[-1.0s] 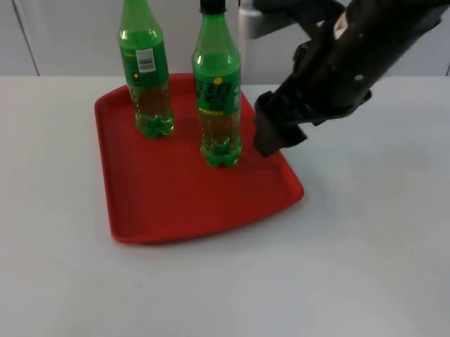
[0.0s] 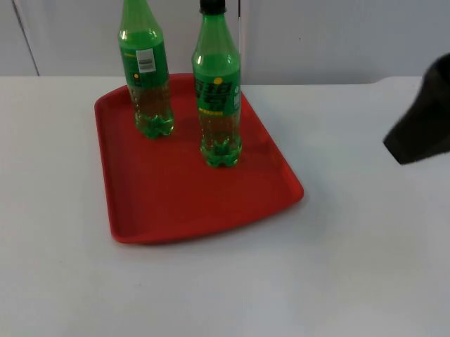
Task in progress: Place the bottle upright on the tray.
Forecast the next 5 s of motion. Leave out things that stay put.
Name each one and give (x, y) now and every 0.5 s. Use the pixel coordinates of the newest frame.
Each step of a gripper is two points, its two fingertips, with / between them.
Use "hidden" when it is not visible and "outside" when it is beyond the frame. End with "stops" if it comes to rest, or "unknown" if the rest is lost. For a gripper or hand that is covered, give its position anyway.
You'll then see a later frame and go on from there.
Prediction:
robot's right gripper: (407, 138)/(449, 109) outside outside stops

